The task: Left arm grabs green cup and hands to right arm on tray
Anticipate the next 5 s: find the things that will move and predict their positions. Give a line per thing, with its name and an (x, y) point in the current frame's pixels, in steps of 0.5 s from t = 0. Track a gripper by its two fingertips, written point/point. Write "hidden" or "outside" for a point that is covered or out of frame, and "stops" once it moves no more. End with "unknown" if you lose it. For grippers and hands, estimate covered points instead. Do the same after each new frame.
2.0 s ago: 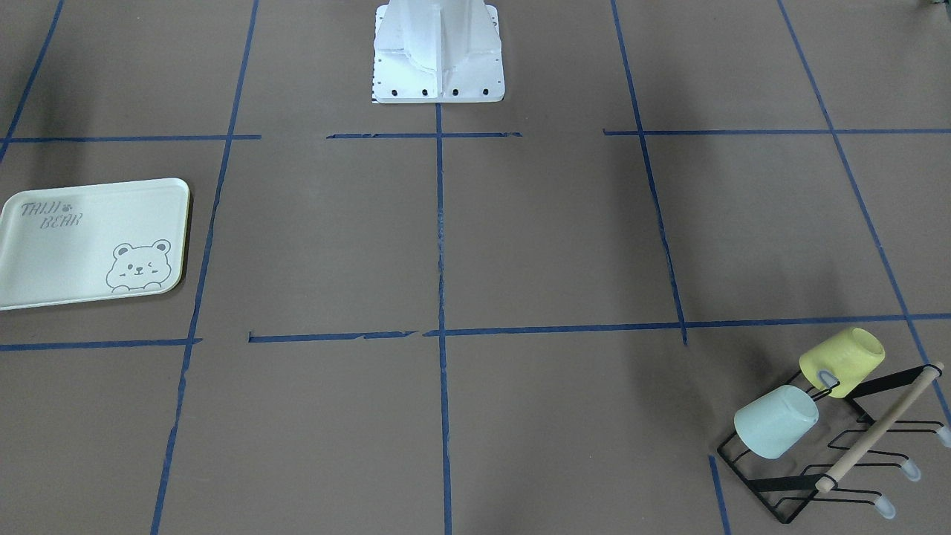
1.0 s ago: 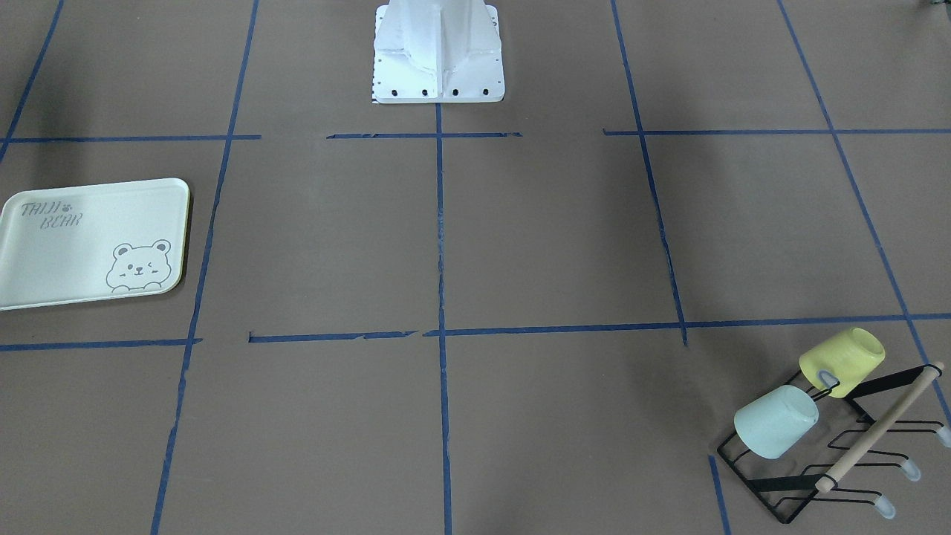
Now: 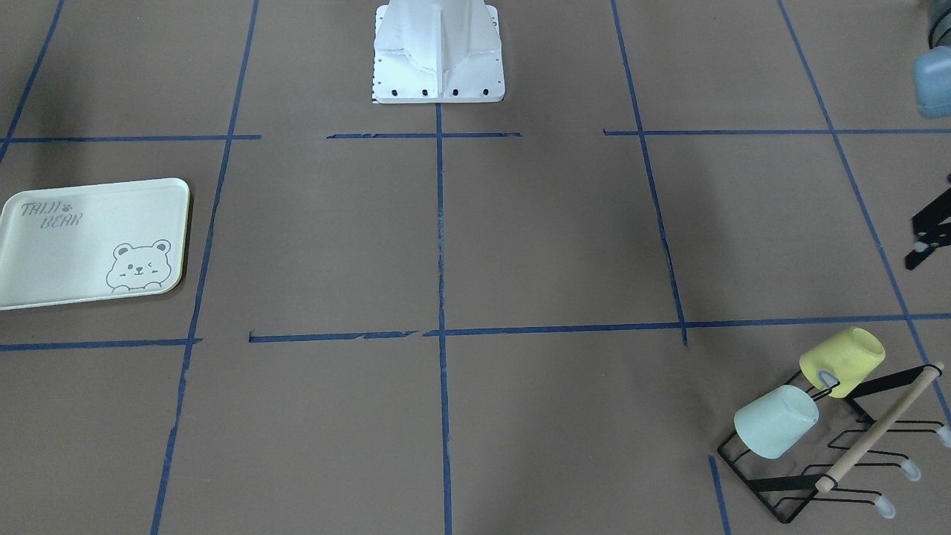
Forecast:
pale green cup: (776, 421) (776, 421) (776, 421) (776, 421) (776, 421) (776, 421) (777, 420) (779, 419) (787, 412) (840, 361) (770, 337)
robot's left gripper: outside/(919, 265) (895, 358)/(821, 329) (872, 404)/(801, 376) (839, 417)/(771, 392) (827, 419)/(759, 396) (825, 419)/(758, 397) (823, 420)/(760, 399) (809, 421)/(763, 407) (820, 410)/(774, 394) (875, 357)/(826, 340) (801, 324)/(758, 312)

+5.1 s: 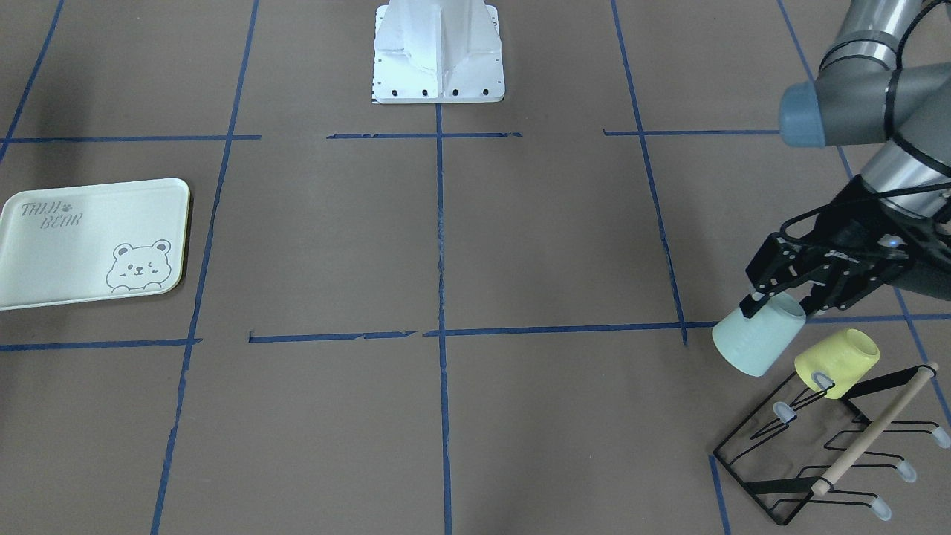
pale green cup: (759, 333) (684, 289) (610, 245) (551, 199) (512, 149) (473, 99) (462, 81) (454, 65) stops
robot's left gripper: (781, 321)/(739, 311) (686, 301)/(652, 291) (623, 255)/(598, 238) (566, 195)/(548, 171) (519, 148)/(504, 121) (489, 107)/(477, 76) (475, 72)/(466, 39) (471, 73)/(461, 41) stops
robot's right gripper: outside (14, 177)/outside (123, 174)/(86, 205) (188, 132)/(174, 180) (305, 77)/(310, 130) (367, 39)/(376, 93) (381, 34)/(388, 89) (402, 33)/(406, 87) (414, 27)/(418, 80) (423, 18)/(426, 73) (429, 23)/(431, 75)

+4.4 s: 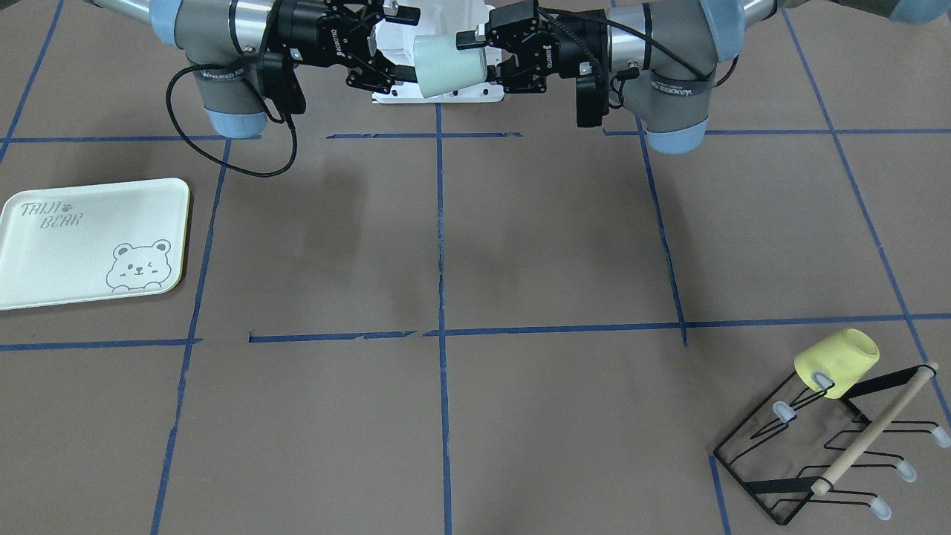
pale green cup: (449, 65) (448, 65) (448, 65) (447, 65) (447, 65) (445, 66) (443, 69) (440, 91) (428, 122) (346, 199) (260, 240)
robot's left gripper: (467, 74)/(458, 42) (467, 74)/(457, 43) (466, 74)/(456, 43) (466, 74)/(456, 42) (465, 73)/(455, 42) (463, 72)/(454, 41) (469, 79)/(458, 39) (476, 109)/(463, 66) (503, 197)/(474, 169) (594, 263)/(547, 252) (716, 260)/(657, 255)
robot's right gripper: (421, 20)/(425, 74) (428, 22)/(430, 75) (432, 25)/(433, 73) (440, 38)/(440, 61) (440, 40)/(440, 61) (441, 44)/(441, 58) (440, 50)/(440, 53) (439, 51)/(439, 54) (436, 110)/(435, 112) (379, 208)/(377, 208) (273, 233)/(270, 233)

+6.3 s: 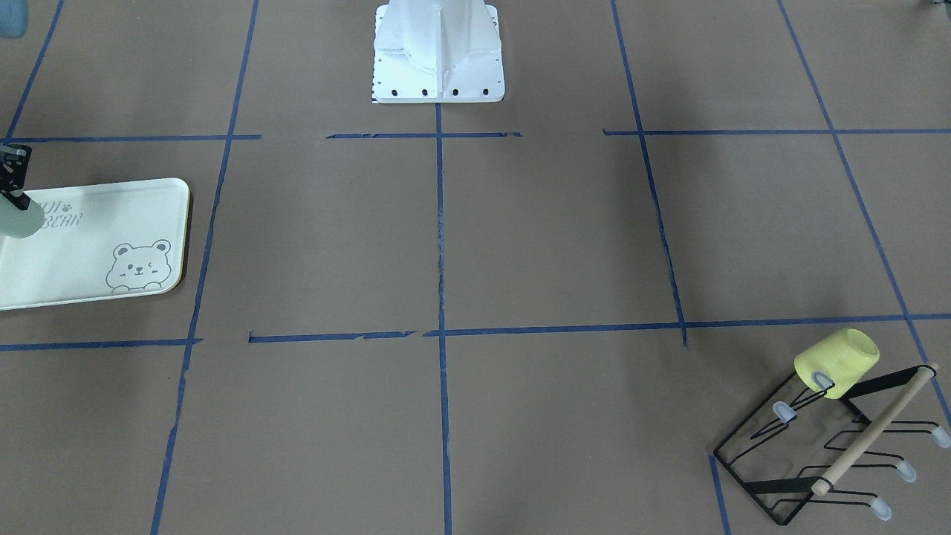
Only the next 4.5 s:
pale green cup: (16, 215) (30, 224) (44, 233) (55, 238) (63, 239) stops
robot's right gripper: (25, 205)/(22, 206) (17, 209)/(15, 210) (62, 231)/(59, 231) (84, 241)/(79, 241) (101, 234)/(57, 236) outside outside outside stops

